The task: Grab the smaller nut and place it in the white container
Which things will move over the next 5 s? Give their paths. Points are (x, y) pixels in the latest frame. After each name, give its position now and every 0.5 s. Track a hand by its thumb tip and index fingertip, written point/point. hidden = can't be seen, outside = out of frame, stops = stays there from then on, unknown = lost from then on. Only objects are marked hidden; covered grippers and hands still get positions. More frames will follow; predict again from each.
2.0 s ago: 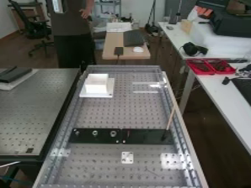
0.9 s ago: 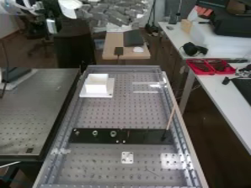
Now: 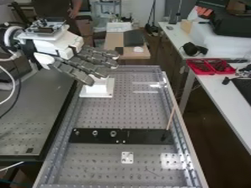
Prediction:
five-fingered robot hand: (94, 57)/(118, 54) (78, 83)/(102, 82) (73, 109)/(94, 107) (71, 118)/(88, 117) (71, 126)/(83, 126) (72, 128)/(82, 128) (73, 131)/(81, 129) (73, 132)/(80, 130) stops
human hand, gloved on the left: outside (56, 5)/(57, 9) (57, 16)/(58, 21) (57, 20)/(58, 25) (56, 24)/(58, 29) (57, 25)/(59, 30) (58, 26)/(59, 32) (58, 27)/(60, 32) stops
human hand, bare on the right: (68, 11)/(69, 16) (57, 14)/(58, 19) outside outside (52, 18)/(54, 22) stops

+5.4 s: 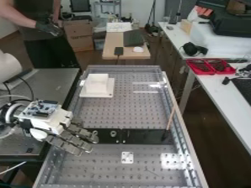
five-fingered robot hand: (75, 133)/(81, 131) (75, 133)/(81, 131) (75, 133)/(81, 131) (75, 133)/(80, 132) (75, 133)/(80, 132) (75, 132)/(81, 130) (76, 129)/(82, 128) (77, 126)/(83, 125) (83, 112)/(89, 110) (90, 94)/(96, 93) (97, 76)/(103, 75)
human hand, gloved on the left: (59, 28)/(61, 34) (59, 29)/(61, 34) (59, 29)/(62, 34) (59, 29)/(61, 35) (59, 29)/(61, 35) (60, 28)/(62, 33) (60, 26)/(62, 30) (61, 24)/(63, 28) (64, 20)/(66, 24) (68, 17)/(70, 20) (72, 14)/(74, 16)

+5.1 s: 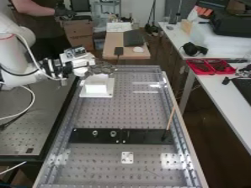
five-fingered robot hand: (98, 73)/(104, 72) (98, 71)/(105, 70) (98, 71)/(105, 70) (100, 74)/(107, 73) (100, 74)/(115, 69) (104, 57)/(122, 52) (109, 37)/(129, 32) (114, 27)/(134, 20) (117, 27)/(139, 23) (120, 28)/(149, 26) (118, 27)/(149, 24)

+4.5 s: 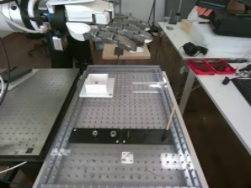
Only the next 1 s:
five-fingered robot hand: (120, 28)/(149, 26) (118, 27)/(149, 24) (114, 24)/(144, 21)

